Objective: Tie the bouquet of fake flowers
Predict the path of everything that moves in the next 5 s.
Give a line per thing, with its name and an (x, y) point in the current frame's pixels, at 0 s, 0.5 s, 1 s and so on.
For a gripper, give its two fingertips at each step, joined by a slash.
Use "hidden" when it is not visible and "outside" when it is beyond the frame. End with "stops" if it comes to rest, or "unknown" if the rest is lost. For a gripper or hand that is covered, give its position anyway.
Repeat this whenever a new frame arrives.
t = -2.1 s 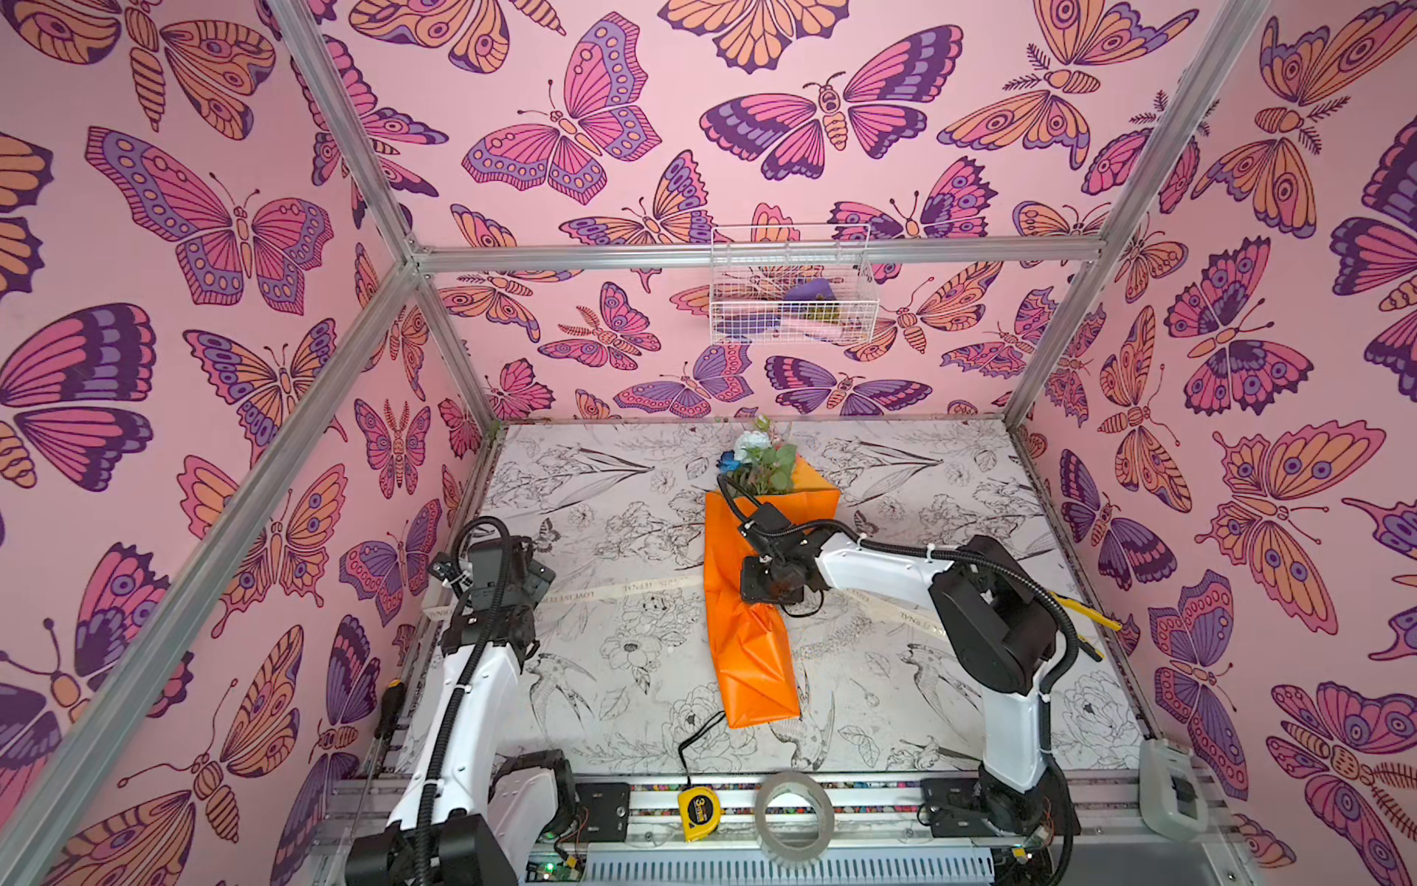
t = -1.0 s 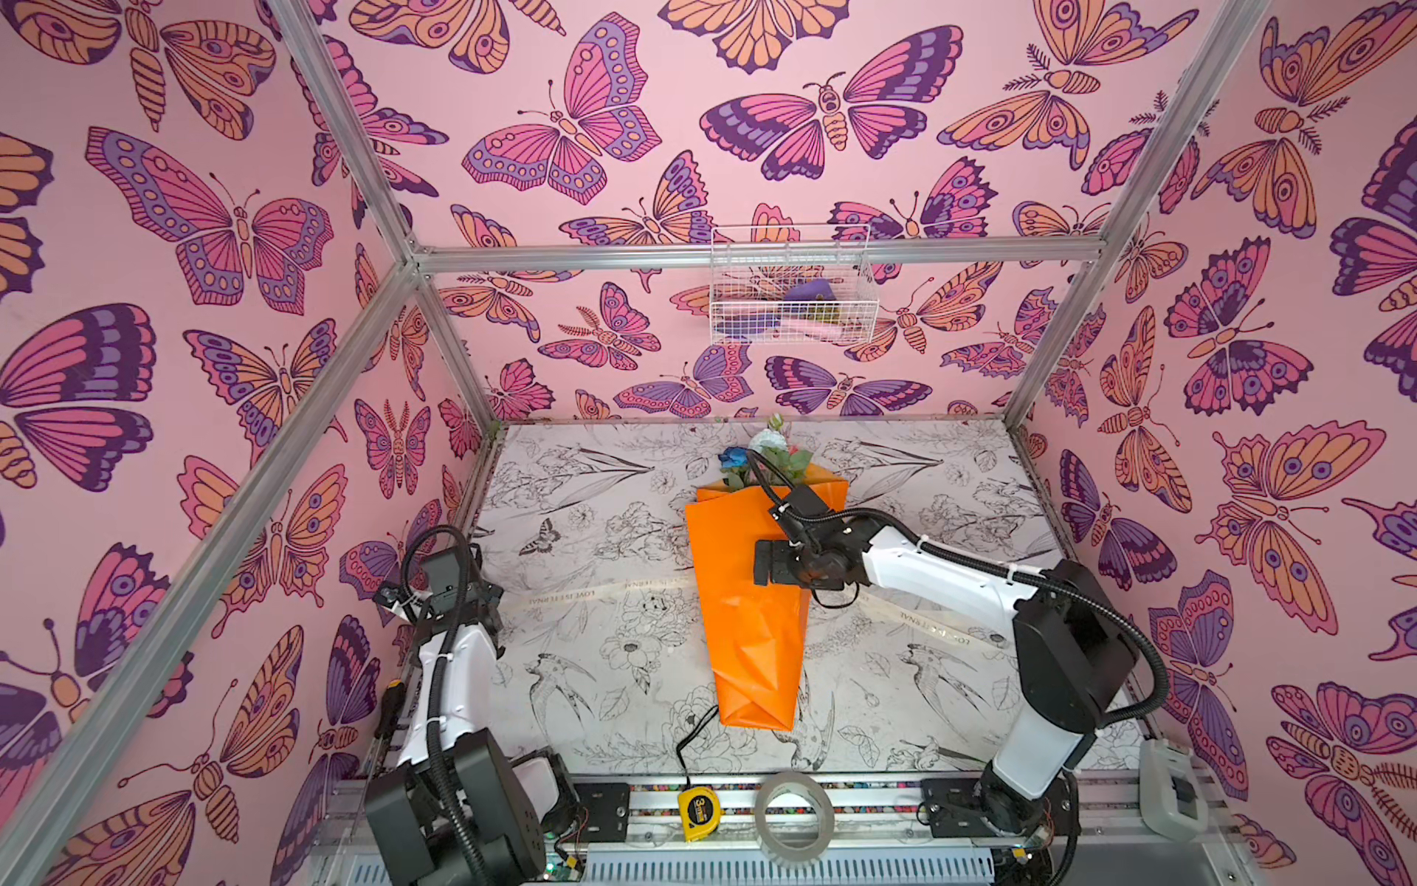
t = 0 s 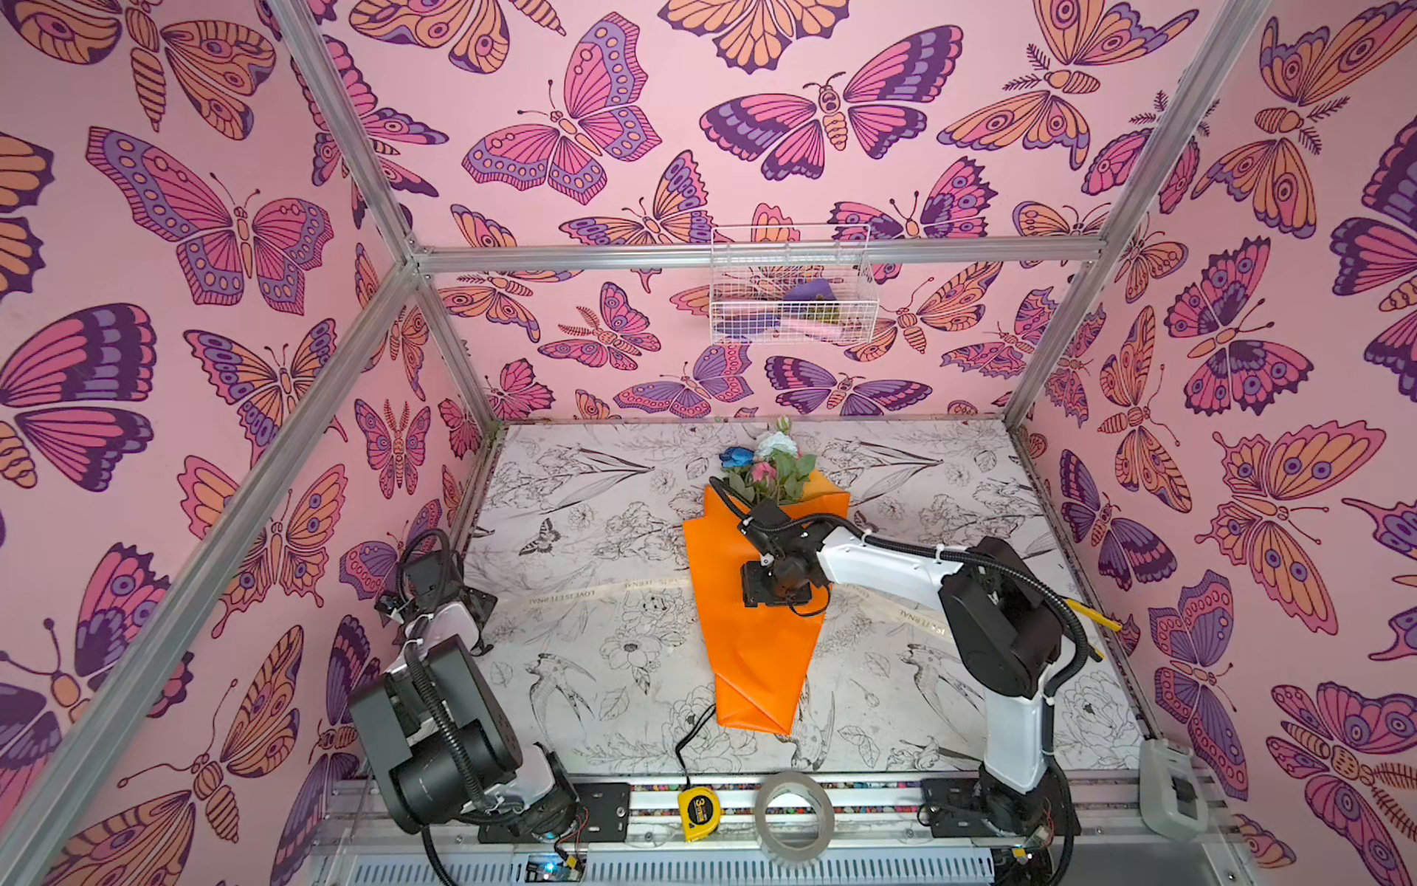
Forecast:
cream ribbon: (753, 585) (753, 585) (753, 585) (751, 585) (751, 583) (749, 583) (748, 582) (748, 580) (760, 580) (780, 579) (797, 577)
left gripper: (481, 618)/(496, 600) (473, 600)/(486, 579) (472, 594)/(487, 572) (481, 590)/(495, 568) (504, 583)/(517, 556) (499, 576)/(510, 547) (495, 568)/(504, 542) (511, 556)/(518, 534) (601, 531)/(603, 516) (684, 514)/(684, 504) (737, 501)/(736, 492)

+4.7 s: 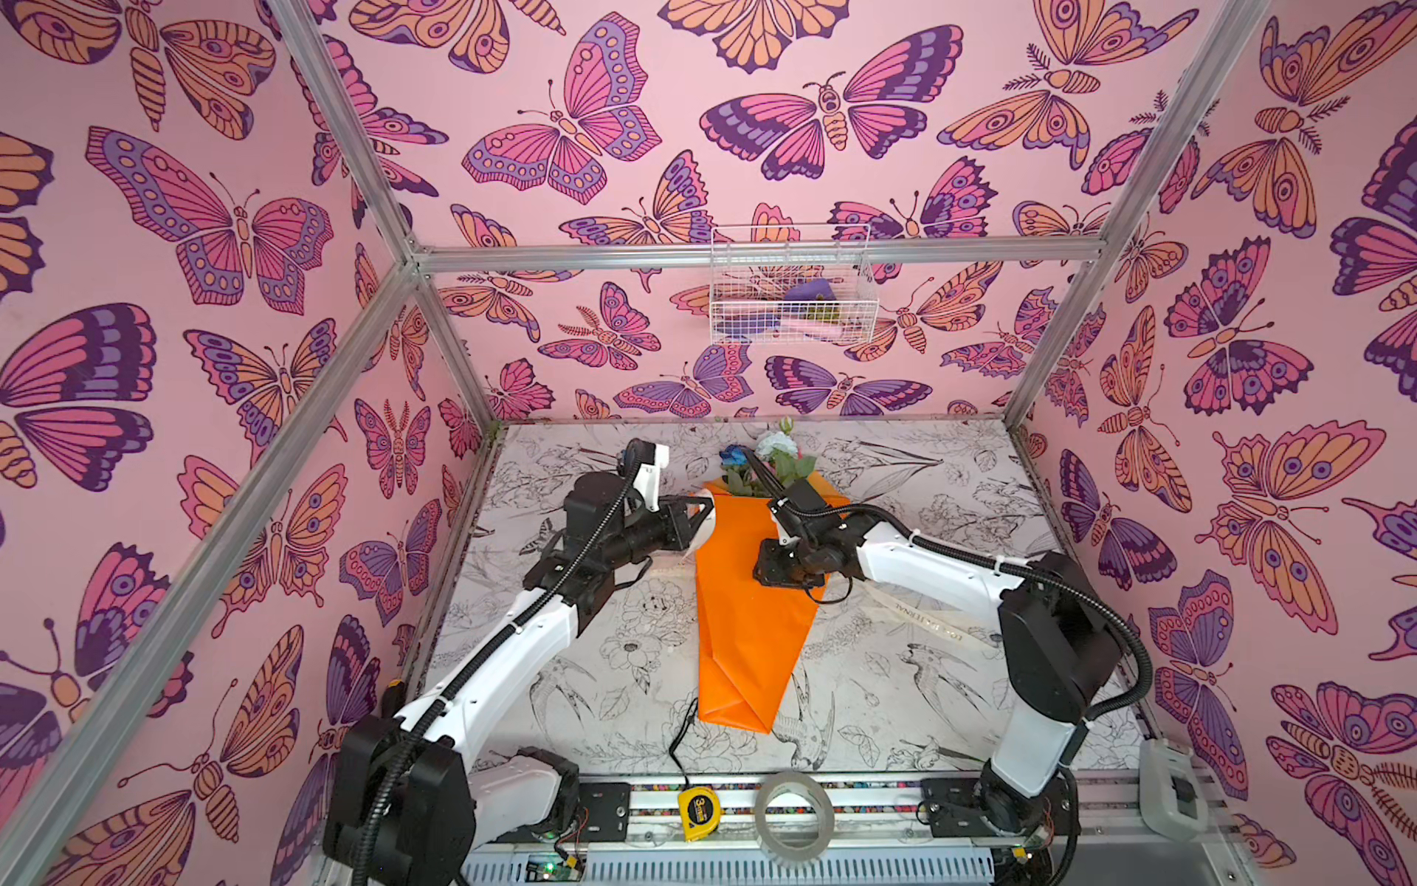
cream ribbon: (788, 578) (801, 576) (809, 580) (812, 582) (813, 583) (813, 583) (813, 583) (806, 574) (787, 555) (787, 548) (789, 564)
left gripper: (711, 509)/(711, 501) (751, 496)/(748, 487) (767, 516)/(765, 508) (758, 545)/(758, 536) (762, 549)/(759, 540) (762, 549)/(759, 540) (762, 549)/(759, 540) (760, 542)/(760, 533) (754, 544)/(754, 536) (743, 563)/(743, 554) (731, 569)/(730, 560)
right gripper: (755, 580)/(762, 552) (748, 594)/(757, 567) (763, 592)/(770, 565) (840, 584)/(851, 558) (968, 625)/(988, 598) (961, 622)/(981, 602) (965, 611)/(972, 600) (953, 545)/(957, 534) (877, 458)/(879, 447) (851, 462)/(853, 451) (861, 476)/(861, 465)

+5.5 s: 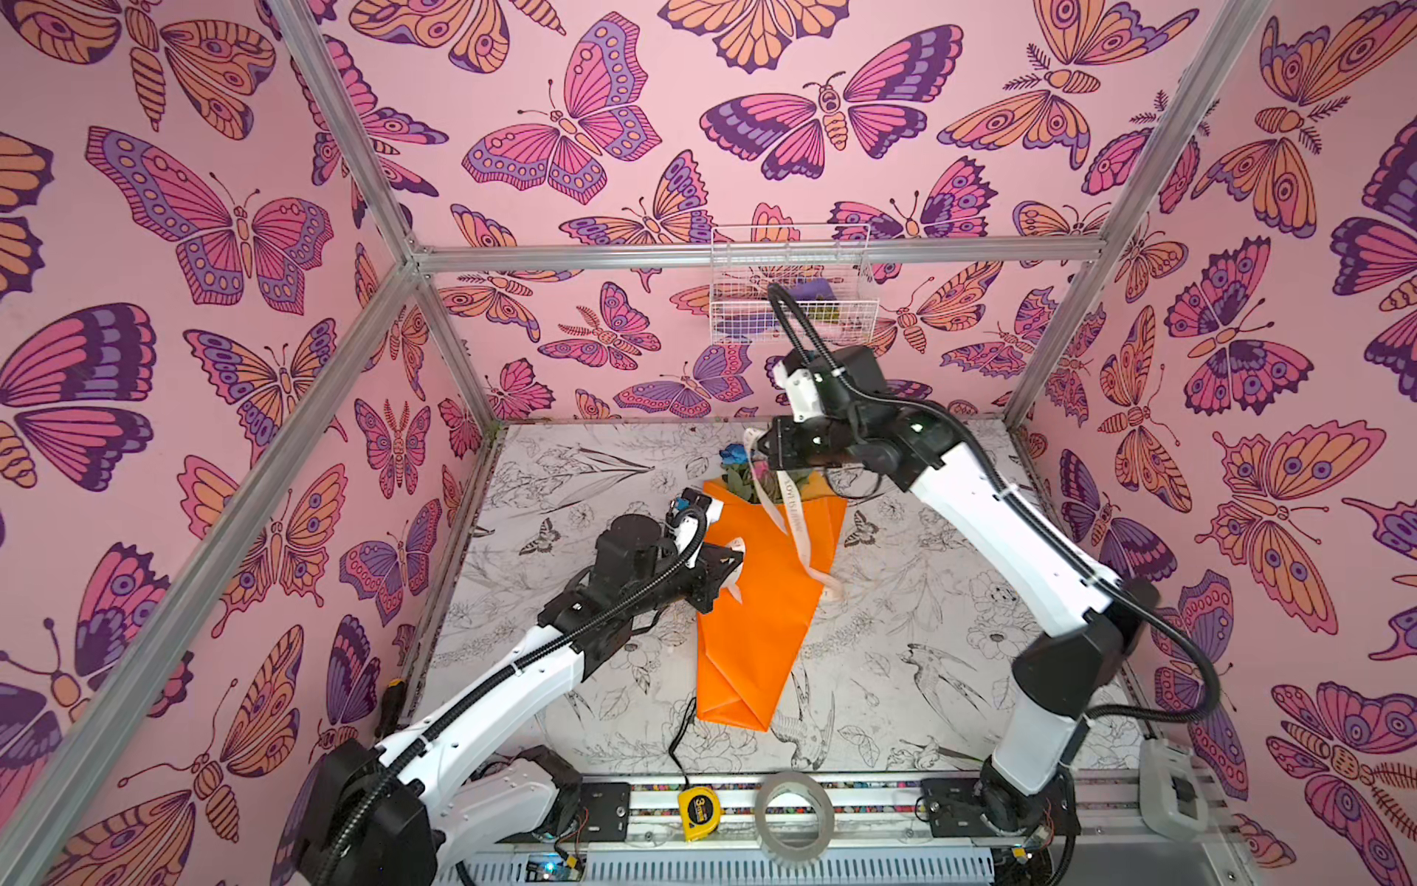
cream ribbon: (770, 560) (753, 576) (748, 585) (745, 591) (733, 595) (725, 594) (725, 593) (728, 591) (731, 590) stops
left gripper: (742, 563)/(740, 554) (748, 560)/(744, 552) (744, 567)/(740, 558) (733, 554)/(728, 546) (717, 534)/(715, 525) (708, 518)/(708, 508) stops
right gripper: (759, 452)/(759, 441) (633, 512)/(631, 503) (658, 543)/(651, 529) (771, 522)/(768, 499) (786, 584)/(778, 559) (668, 677)/(664, 651) (605, 672)/(607, 642) (607, 641)/(608, 615) (633, 627)/(634, 609) (676, 616)/(676, 603) (720, 605)/(717, 596)

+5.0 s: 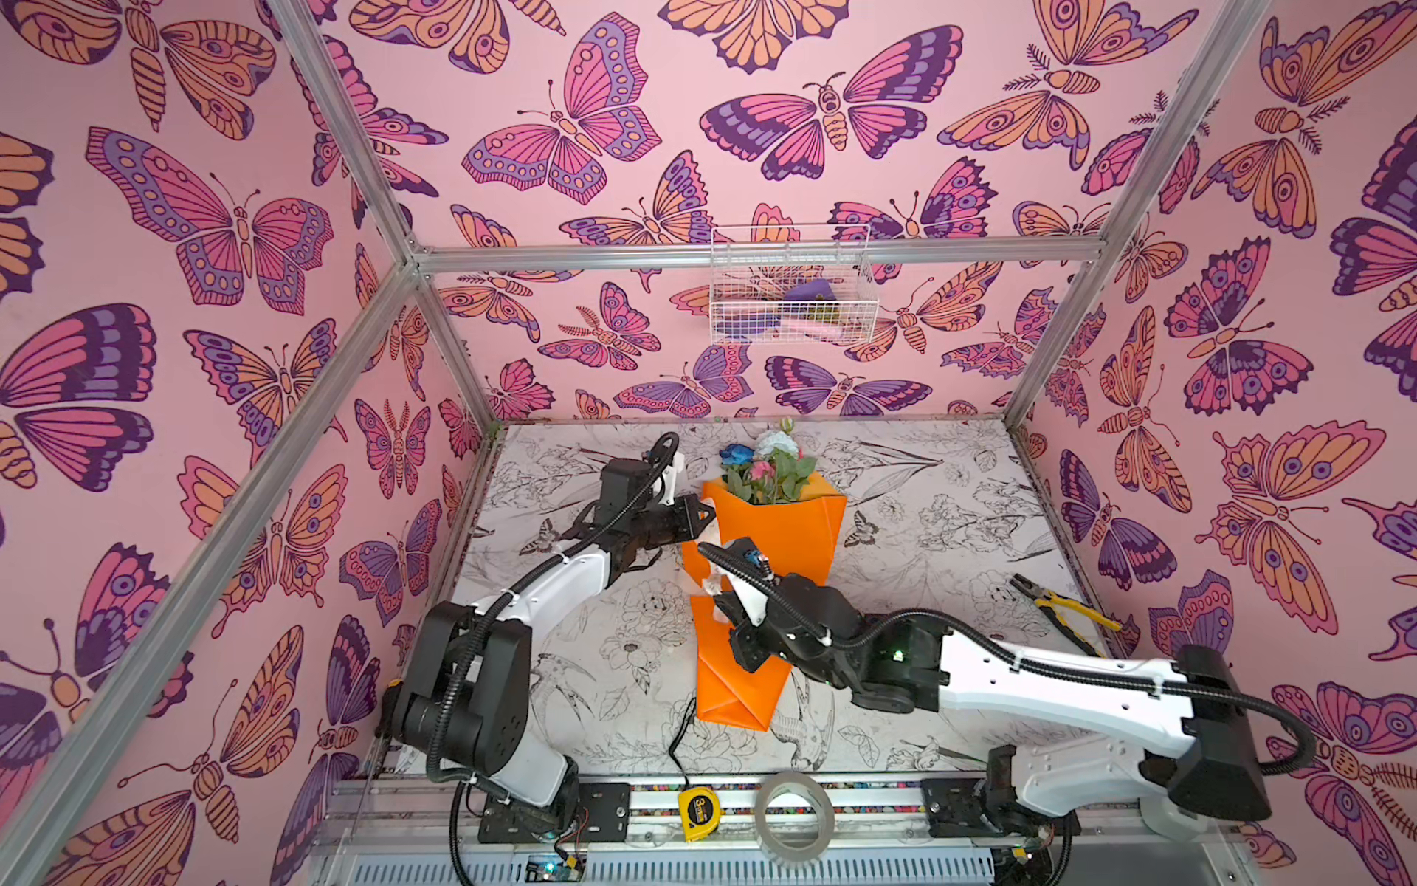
cream ribbon: (740, 587) (752, 576) (758, 572) (767, 574) (769, 591) (764, 605) (744, 619) (742, 627) (742, 623) (742, 613) (742, 602)
left gripper: (715, 518)/(715, 509) (712, 535)/(712, 526) (711, 542)/(711, 533) (699, 543)/(699, 534) (700, 571)/(697, 563) (702, 605)/(695, 598) stops
right gripper: (720, 605)/(717, 596) (806, 579)/(804, 570) (822, 577)/(820, 568) (852, 572)/(850, 563) (852, 576)/(851, 567) (826, 587)/(828, 578) (769, 616)/(769, 606) (736, 632)/(735, 619) (731, 626)/(729, 611) (728, 608)/(725, 593) (724, 589)/(722, 576)

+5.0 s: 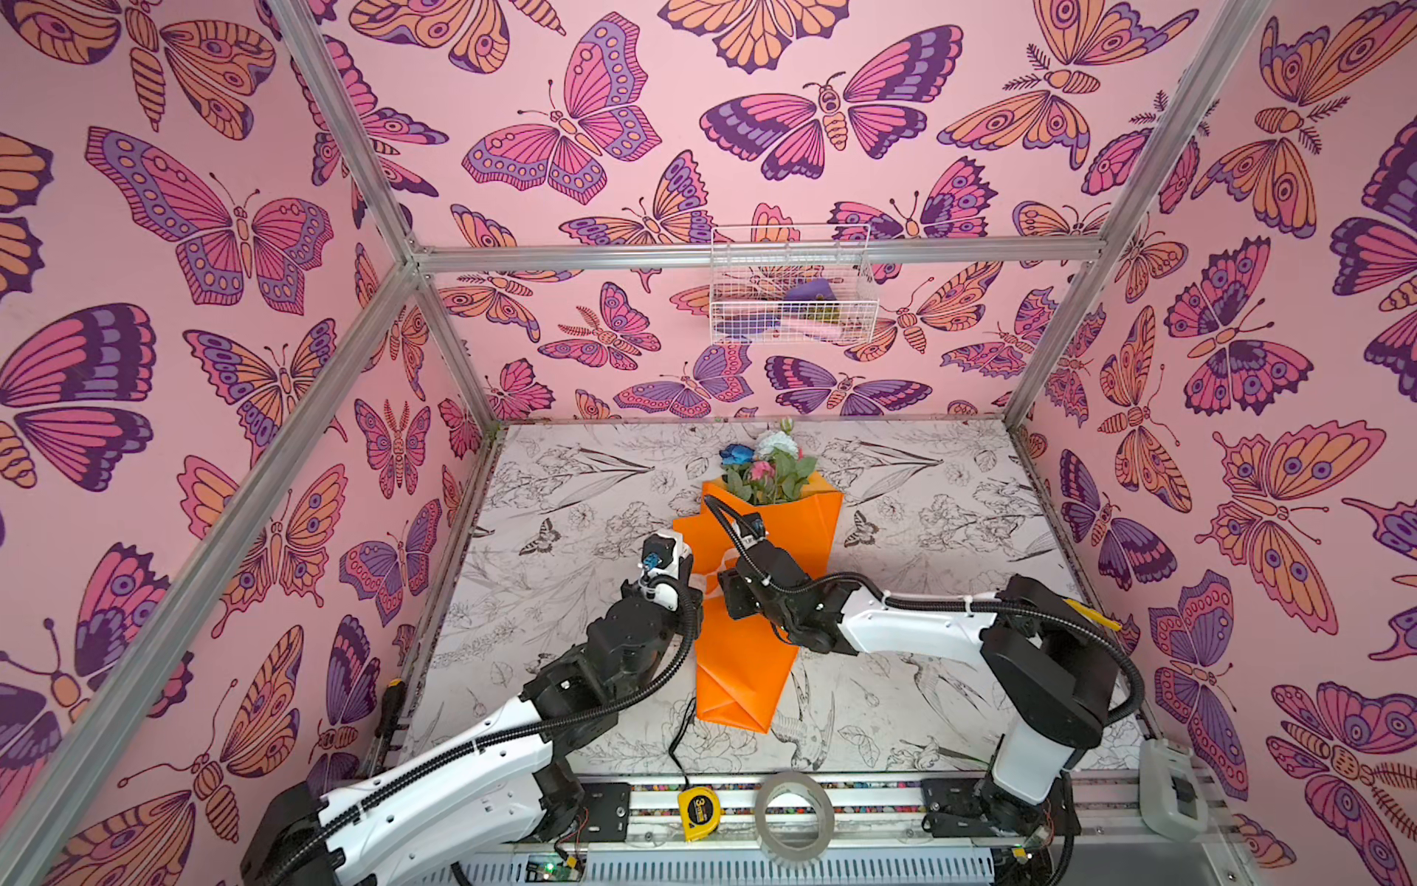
cream ribbon: (742, 602) (744, 601) (747, 599) (748, 596) (748, 589) (757, 574) (768, 575) (773, 578) (775, 585) (773, 592) (775, 599)
left gripper: (700, 598)/(693, 591) (698, 605)/(691, 598) (696, 611)/(689, 604) (695, 614)/(689, 607) (700, 611)/(693, 605) (702, 602)/(695, 596) (688, 588)/(681, 582) (672, 581)/(667, 573) (677, 583)/(673, 574) (659, 594)/(656, 585) (642, 598)/(639, 590)
right gripper: (724, 589)/(722, 576) (720, 587)/(718, 573) (717, 585)/(714, 570) (713, 587)/(711, 571) (740, 558)/(737, 545) (804, 534)/(804, 523) (846, 558)/(848, 546) (864, 574)/(864, 563) (857, 587)/(857, 576) (861, 594)/(861, 585) (886, 604)/(887, 595)

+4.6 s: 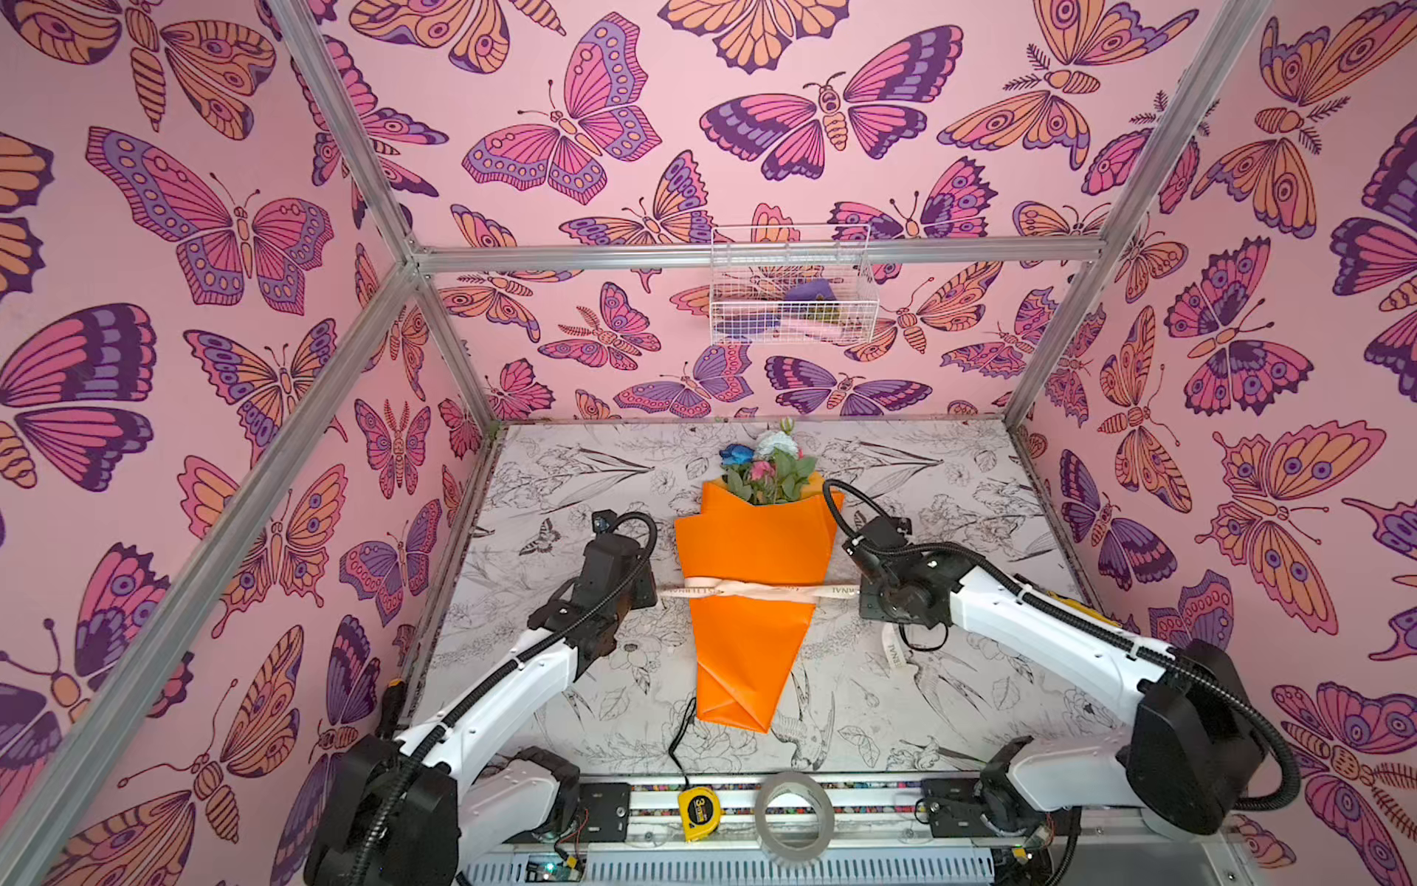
left gripper: (655, 596)/(653, 587) (639, 599)/(635, 590) (622, 602)/(618, 594) (609, 602)/(605, 594) (585, 603)/(583, 594) (566, 610)/(564, 599) (560, 616)/(563, 599) (560, 616)/(570, 591) (618, 610)/(629, 582) (708, 614)/(717, 588) (759, 658)/(770, 636)
right gripper: (861, 596)/(861, 587) (892, 606)/(893, 597) (923, 616)/(925, 607) (950, 613)/(954, 605) (978, 577)/(980, 568) (998, 529)/(1000, 518) (1009, 533)/(1011, 519) (1011, 546)/(1013, 526) (963, 569)/(968, 545) (880, 608)/(886, 581) (804, 676)/(806, 645)

